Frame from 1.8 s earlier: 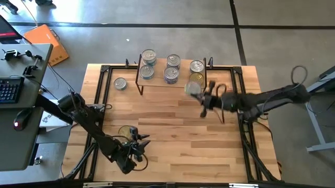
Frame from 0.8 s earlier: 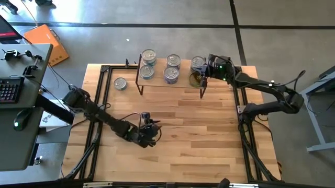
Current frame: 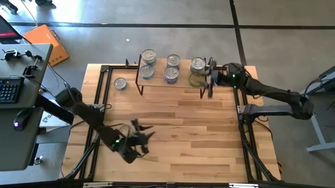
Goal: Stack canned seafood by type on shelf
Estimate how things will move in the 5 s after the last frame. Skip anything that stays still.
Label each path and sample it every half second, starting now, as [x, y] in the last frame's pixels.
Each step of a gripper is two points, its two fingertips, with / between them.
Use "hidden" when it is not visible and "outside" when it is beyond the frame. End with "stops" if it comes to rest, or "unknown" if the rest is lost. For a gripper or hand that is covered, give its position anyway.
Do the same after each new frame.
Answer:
silver-lidded can with teal label: [120, 84] [120, 84] [120, 84] hidden hidden hidden hidden [142, 128] [144, 128] [147, 126] [151, 123]
robot's left gripper: [155, 127]/[156, 132] [126, 99]/[130, 102] [121, 93]/[124, 95] [117, 86]/[121, 89] [120, 86]/[123, 89] [129, 98]/[129, 98] [135, 119]/[135, 119] [141, 130]/[141, 130] [141, 123]/[141, 124] [147, 120]/[151, 128] [152, 116]/[156, 124]
robot's right gripper: [194, 80]/[195, 75] [191, 130]/[189, 124] [190, 156]/[187, 150] stops

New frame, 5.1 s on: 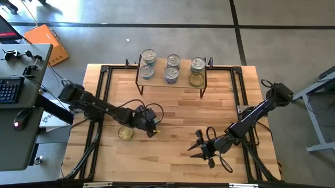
silver-lidded can with teal label: [151, 122] [152, 109] [150, 86] [147, 70] stops
robot's left gripper: [152, 116]/[156, 124] [157, 121]/[157, 125] [149, 84]/[149, 88] [148, 67]/[148, 71] [147, 66]/[148, 73] [147, 70]/[148, 79] [145, 66]/[146, 75] [146, 71]/[149, 80] [152, 107]/[153, 116] [127, 118]/[131, 123] [134, 129]/[136, 133]

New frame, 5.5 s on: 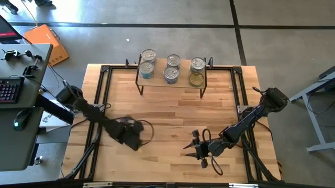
gold-lidded can: hidden hidden [146, 134] [150, 133] [161, 133] [165, 133] [168, 132] [172, 133] [176, 134] stops
robot's left gripper: [140, 130]/[141, 133] [128, 127]/[129, 127] [149, 134]/[149, 134] [140, 137]/[140, 137] [151, 136]/[151, 136] [153, 127]/[153, 127] [154, 127]/[154, 127] [154, 128]/[154, 128] [163, 136]/[163, 136] [168, 130]/[168, 130] [169, 130]/[169, 130]
robot's right gripper: [185, 155]/[184, 150] [185, 155]/[184, 150] [185, 154]/[183, 149] [183, 152]/[182, 146] [176, 151]/[174, 145] [165, 142]/[163, 137] [165, 136]/[165, 136] [174, 142]/[174, 142] [181, 140]/[181, 140] [177, 143]/[176, 139] [176, 145]/[173, 137]

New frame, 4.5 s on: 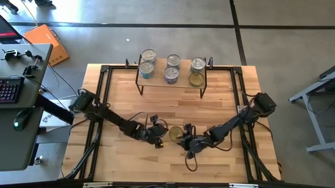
gold-lidded can: [176, 134] [175, 133] [175, 132] [177, 132] [177, 131] [176, 131] [177, 136] [176, 137] [175, 136] [185, 116] [194, 91]
robot's left gripper: [168, 130]/[168, 130] [169, 130]/[169, 130] [168, 132]/[168, 132] [172, 137]/[172, 139] [175, 130]/[173, 137] [174, 126]/[172, 133] [173, 132]/[173, 136] [173, 132]/[173, 136] [173, 132]/[173, 137] [165, 129]/[166, 136] [167, 129]/[168, 136]
robot's right gripper: [177, 143]/[176, 139] [176, 145]/[173, 137] [177, 140]/[177, 140] [179, 136]/[179, 136] [175, 134]/[175, 134] [173, 132]/[173, 132] [173, 141]/[173, 135] [177, 141]/[176, 135] [176, 140]/[175, 136] [186, 133]/[187, 128] [194, 94]/[195, 90]

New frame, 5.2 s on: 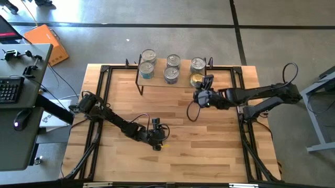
robot's left gripper: [167, 129]/[168, 136] [167, 129]/[168, 136] [167, 129]/[168, 136] [168, 129]/[169, 136] [174, 130]/[175, 137] [157, 113]/[158, 119] [145, 102]/[146, 107] [139, 99]/[140, 102] [134, 98]/[135, 101] [133, 99]/[133, 102] [132, 99]/[132, 102]
robot's right gripper: [196, 87]/[197, 84] [195, 87]/[196, 80] [193, 85]/[195, 76] [203, 115]/[203, 110] [213, 114]/[213, 114] [211, 117]/[211, 117] [214, 120]/[214, 120] [213, 119]/[213, 119] [216, 115]/[216, 115] [213, 120]/[213, 120] [213, 121]/[213, 121]

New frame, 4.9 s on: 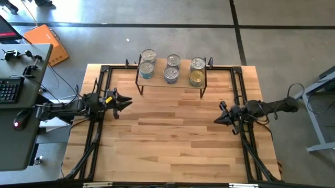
robot's left gripper: [132, 99]/[133, 102] [132, 103]/[132, 106] [132, 106]/[132, 109] stops
robot's right gripper: [214, 122]/[214, 122] [213, 119]/[213, 119] [212, 118]/[212, 118] [212, 116]/[212, 116] [210, 110]/[210, 110] stops

